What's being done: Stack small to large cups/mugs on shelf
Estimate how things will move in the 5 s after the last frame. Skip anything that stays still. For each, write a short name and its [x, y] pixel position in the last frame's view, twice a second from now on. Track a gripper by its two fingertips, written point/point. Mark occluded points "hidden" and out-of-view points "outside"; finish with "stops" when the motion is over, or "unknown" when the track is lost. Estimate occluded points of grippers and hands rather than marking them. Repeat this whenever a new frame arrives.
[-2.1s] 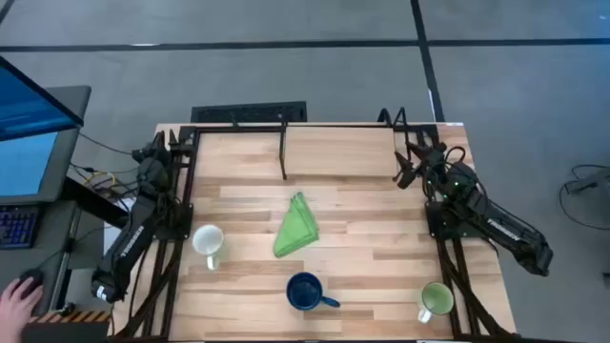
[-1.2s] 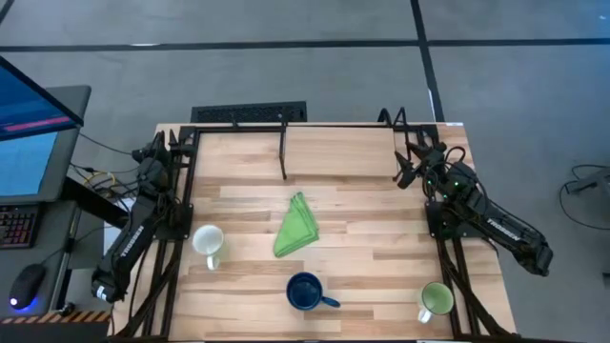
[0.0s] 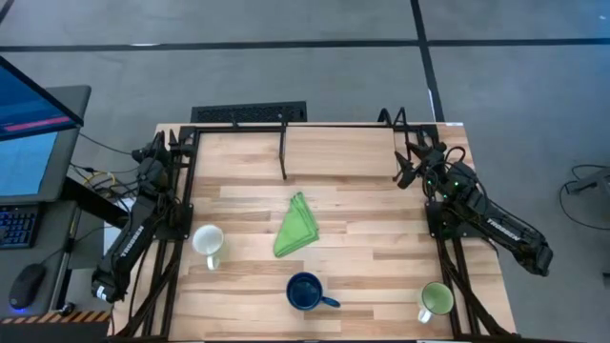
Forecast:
robot's right gripper: [394, 152]/[404, 143] [394, 152]/[404, 143] [394, 152]/[404, 143] [394, 152]/[404, 143] [394, 152]/[404, 143] [394, 152]/[404, 143] [394, 152]/[404, 143] [394, 152]/[404, 143] [397, 149]/[406, 140] [404, 153]/[410, 139] [380, 175]/[380, 159]

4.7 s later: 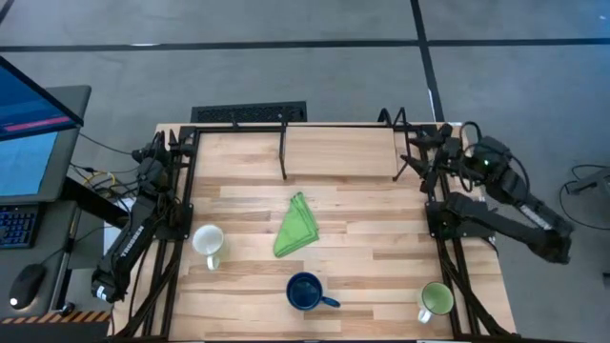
robot's right gripper: [399, 155]/[404, 141] [367, 195]/[365, 178] [349, 254]/[346, 236] [336, 284]/[338, 269] [333, 305]/[336, 291] [334, 307]/[337, 293] [334, 311]/[337, 297] [332, 313]/[335, 298] [329, 310]/[332, 295] [328, 307]/[330, 293] [328, 301]/[329, 297]

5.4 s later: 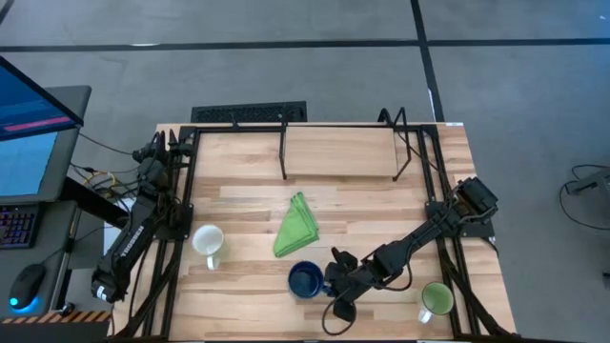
dark blue mug: [308, 280] [321, 241] [344, 190] [362, 159] [375, 144] [382, 136] [373, 144] [373, 148] stops
robot's right gripper: [327, 294]/[327, 291] [338, 259]/[339, 256] [352, 204]/[354, 202] [369, 178]/[372, 177] [382, 161]/[385, 160] [388, 155]/[391, 155] [374, 155]/[377, 154] [376, 163]/[379, 162] [379, 163]/[382, 163] [379, 169]/[384, 168] [379, 168]/[384, 167]

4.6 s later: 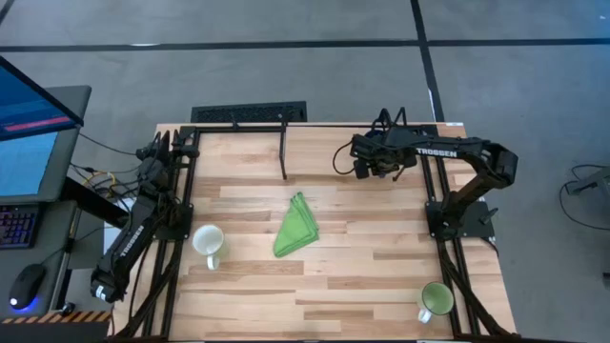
robot's right gripper: [379, 169]/[384, 168] [379, 169]/[384, 168] [380, 168]/[385, 167] [376, 171]/[388, 168] [372, 166]/[386, 163] [365, 153]/[378, 143] [397, 147]/[410, 134] [402, 217]/[407, 201] [434, 268]/[431, 250] [438, 294]/[440, 277] [441, 295]/[447, 280]

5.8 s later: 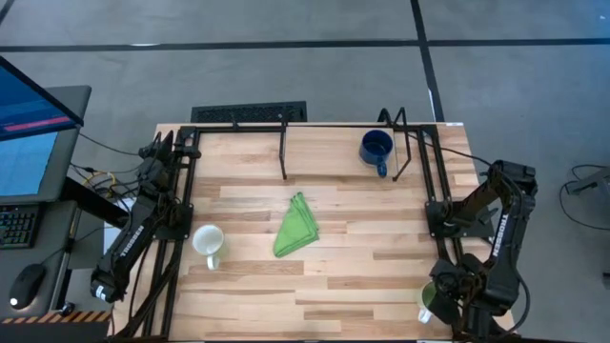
white mug with green interior: [435, 300] [434, 301] [433, 303] [433, 304] [430, 302] [415, 286] [387, 248] [364, 201] [352, 162] [348, 149] [346, 146]
robot's right gripper: [439, 294]/[448, 281] [430, 298]/[439, 285] [431, 298]/[439, 285] [437, 299]/[445, 289] [441, 291]/[441, 291] [422, 273]/[422, 273] [389, 234]/[389, 234] [365, 182]/[365, 182] [351, 145]/[351, 145] [347, 138]/[347, 138] [343, 134]/[343, 134]

